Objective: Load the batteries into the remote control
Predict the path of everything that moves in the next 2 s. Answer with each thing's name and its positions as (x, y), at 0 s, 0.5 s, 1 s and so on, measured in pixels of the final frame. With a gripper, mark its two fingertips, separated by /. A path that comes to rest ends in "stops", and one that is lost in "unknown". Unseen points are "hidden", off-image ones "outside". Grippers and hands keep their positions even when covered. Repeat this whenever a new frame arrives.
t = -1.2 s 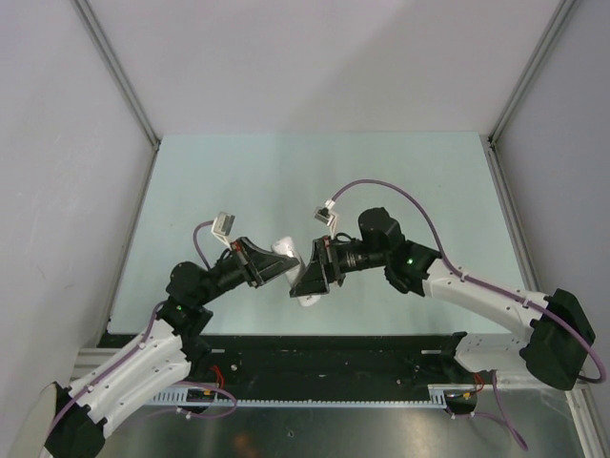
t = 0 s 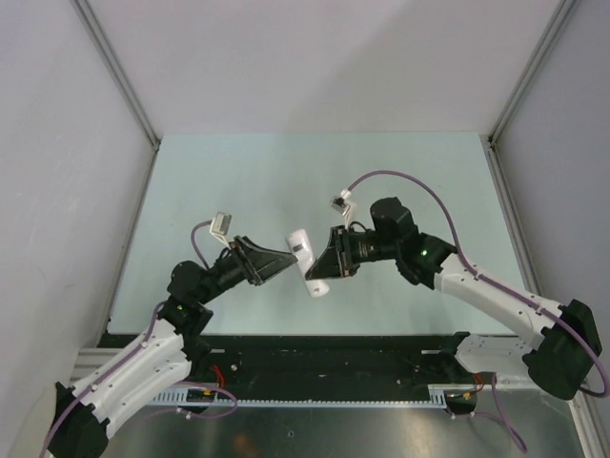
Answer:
white remote control: (308, 263) hidden hidden (339, 238) (339, 238)
robot's left gripper: (294, 253)/(295, 255) (269, 255)/(276, 250) (263, 262)/(272, 257) stops
robot's right gripper: (308, 275)/(310, 274) (354, 242)/(358, 241) (351, 236)/(355, 234) (334, 249)/(354, 236) (325, 241)/(350, 232)

